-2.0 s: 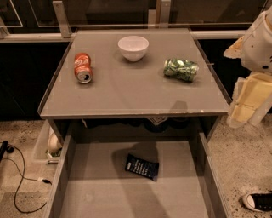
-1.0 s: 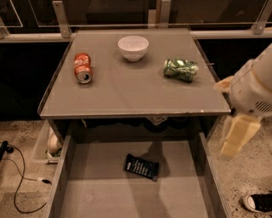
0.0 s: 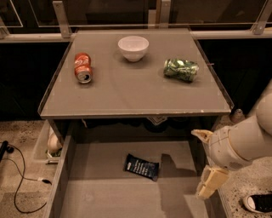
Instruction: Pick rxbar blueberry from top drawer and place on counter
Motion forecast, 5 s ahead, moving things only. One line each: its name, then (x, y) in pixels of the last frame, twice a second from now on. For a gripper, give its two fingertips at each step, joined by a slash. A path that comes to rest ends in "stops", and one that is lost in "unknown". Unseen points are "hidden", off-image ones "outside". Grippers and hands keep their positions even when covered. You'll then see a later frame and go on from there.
white robot gripper with yellow fingers: (192, 132)/(199, 197) (190, 133)/(198, 197) (181, 139)/(184, 201) (172, 138)/(169, 194) (164, 141)/(157, 193) (156, 145)/(148, 199) (150, 148)/(140, 200) (147, 147)/(138, 198) (146, 146)/(137, 196) (141, 153)/(136, 194) (138, 156)/(134, 190)

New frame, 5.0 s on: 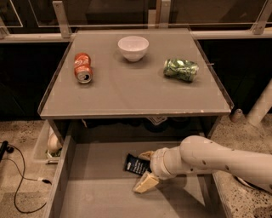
dark blue RXBAR snack bar: (142, 167) (142, 175) (143, 178) (146, 174) (147, 171) (154, 161) (165, 140) (175, 118) (175, 117) (160, 93) (149, 75)
white robot gripper with yellow fingers: (138, 156)/(134, 190) (136, 164)/(134, 188) (136, 169)/(133, 187) (138, 164)/(136, 182) (139, 161)/(138, 180) (144, 150)/(143, 170) (155, 129)/(155, 149) (164, 107)/(163, 127) (163, 106)/(163, 126) (149, 82)/(150, 102) (139, 65)/(141, 84)

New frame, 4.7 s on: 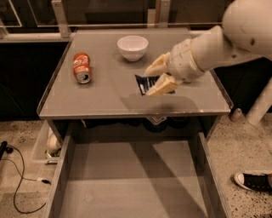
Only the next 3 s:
dark blue RXBAR snack bar: (155, 85) (145, 71) (140, 69) (137, 74) (136, 76) (136, 76) (135, 78)
white robot gripper with yellow fingers: (144, 74)/(146, 94) (136, 61)/(138, 79) (131, 60)/(133, 77) (129, 65)/(130, 80) (128, 66)/(128, 81) (128, 65)/(128, 81) (128, 62)/(128, 80)

